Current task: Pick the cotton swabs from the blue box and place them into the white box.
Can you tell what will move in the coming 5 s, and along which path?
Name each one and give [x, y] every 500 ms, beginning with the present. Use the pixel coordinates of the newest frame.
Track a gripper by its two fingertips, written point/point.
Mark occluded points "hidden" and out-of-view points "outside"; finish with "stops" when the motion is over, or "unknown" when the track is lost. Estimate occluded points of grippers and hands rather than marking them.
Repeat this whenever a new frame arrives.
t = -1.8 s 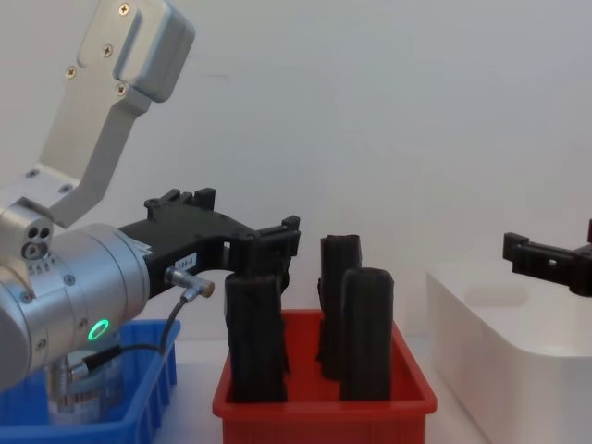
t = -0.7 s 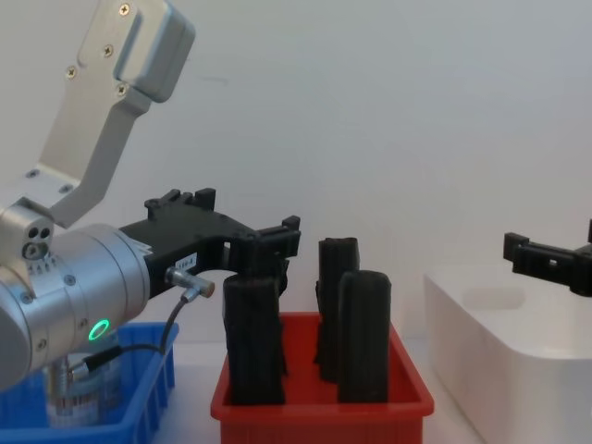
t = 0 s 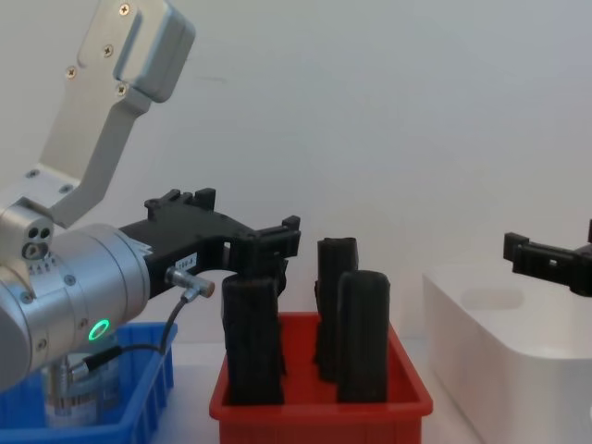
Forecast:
right gripper: [510, 251]/[590, 235] [510, 251]/[590, 235] [510, 251]/[590, 235] [510, 251]/[590, 235] [499, 250]/[582, 234] [495, 247]/[577, 236] [494, 250]/[574, 244] [450, 248]/[526, 242] [407, 268]/[482, 255] [367, 297]/[441, 275] [340, 317]/[411, 294]

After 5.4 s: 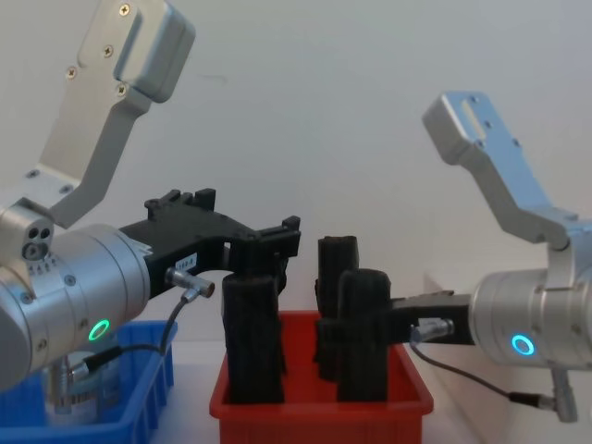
black roll of bags: [363, 354] [363, 354] [362, 354] [361, 353] [371, 330] [396, 271] [449, 238] [508, 211] [568, 185] [560, 335] [558, 345]
left gripper: [293, 237]/[206, 203] [293, 237]/[206, 203] [293, 237]/[206, 203] [293, 237]/[206, 203] [293, 237]/[206, 203] [293, 237]/[206, 203] [293, 237]/[206, 203] [293, 237]/[206, 203] [293, 237]/[206, 203] [291, 236]/[204, 203] [267, 232]/[179, 197]
right gripper: [320, 333]/[389, 311] [315, 335]/[384, 314] [322, 331]/[375, 316] [325, 330]/[372, 316] [337, 303]/[385, 291] [369, 234]/[419, 228] [423, 201]/[472, 197] [483, 177]/[531, 174] [542, 154]/[589, 151] [524, 186]/[586, 175] [512, 199]/[590, 186]

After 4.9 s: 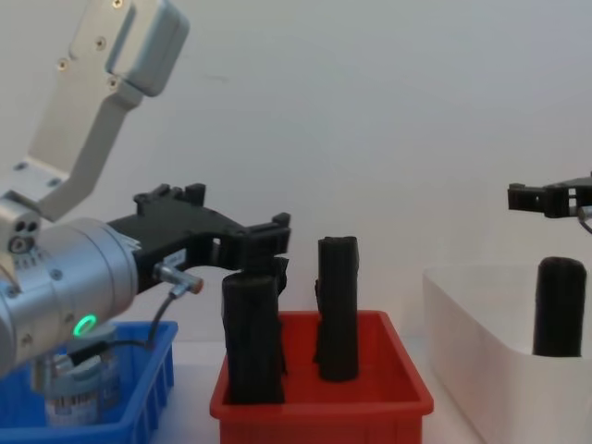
left gripper: [283, 233]/[196, 199] [198, 238]/[105, 203] [113, 280]/[13, 256] [114, 306]/[17, 286] [139, 324]/[49, 304] [127, 342]/[39, 322] [114, 354]/[25, 337] [109, 366]/[21, 352] [109, 376]/[23, 362] [107, 380]/[28, 367] [101, 380]/[34, 369]

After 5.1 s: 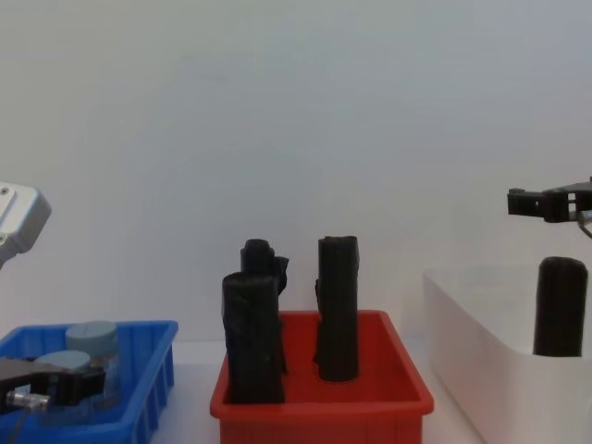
cotton swab jar with blue lid: [66, 397] [76, 331] [86, 264] [106, 174] [136, 73] hidden hidden hidden [248, 18] [246, 31] [254, 50]
left gripper: [100, 380]/[35, 370] [108, 312]/[43, 302] [117, 243]/[51, 234] [135, 150]/[68, 142] [162, 47]/[93, 41] outside outside outside [268, 0]/[213, 0] [267, 4]/[212, 4] [276, 17]/[220, 19]
right gripper: [512, 202]/[590, 190] [503, 194]/[583, 179] [493, 187]/[574, 169] [469, 174]/[549, 151] [426, 161]/[502, 129] [398, 170]/[471, 133] [375, 146]/[449, 107] [353, 122]/[427, 81] [334, 112]/[406, 70] [314, 135]/[381, 96] [296, 147]/[362, 111]

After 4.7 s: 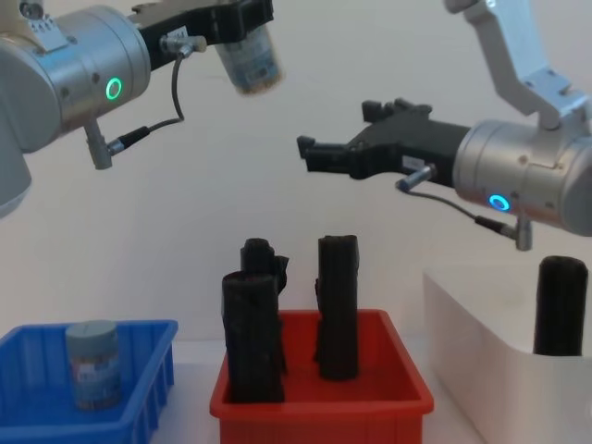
cotton swab jar with blue lid: [244, 41] [261, 56] [278, 72] [289, 79] [294, 83] [294, 83] [292, 84] [293, 84] [350, 101] [437, 121] [521, 158]
left gripper: [266, 6]/[211, 7] [282, 25]/[226, 26] [298, 43]/[241, 45] [309, 50]/[253, 52] [316, 53]/[260, 55] [317, 54]/[260, 55] [316, 54]/[259, 55] [326, 55]/[246, 55] stops
right gripper: [304, 152]/[370, 114] [290, 144]/[356, 109] [277, 136]/[342, 105] [267, 135]/[332, 98] [261, 141]/[327, 95] [264, 137]/[319, 97] [263, 135]/[316, 97] [265, 135]/[317, 97] [323, 143]/[375, 113] [404, 155]/[456, 133] [482, 185]/[531, 174]

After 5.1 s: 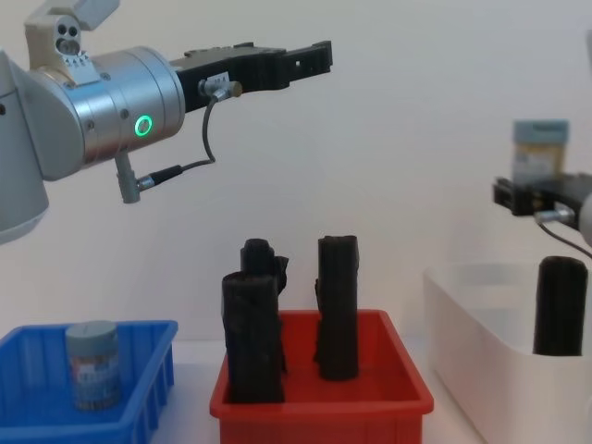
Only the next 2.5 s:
cotton swab jar with blue lid: [537, 166] [574, 213] [567, 190] hidden hidden hidden
right gripper: [498, 192]/[546, 183] [531, 233]/[574, 233] [520, 206]/[561, 207] [508, 190]/[560, 198] [502, 181]/[559, 192] [501, 179]/[558, 191]

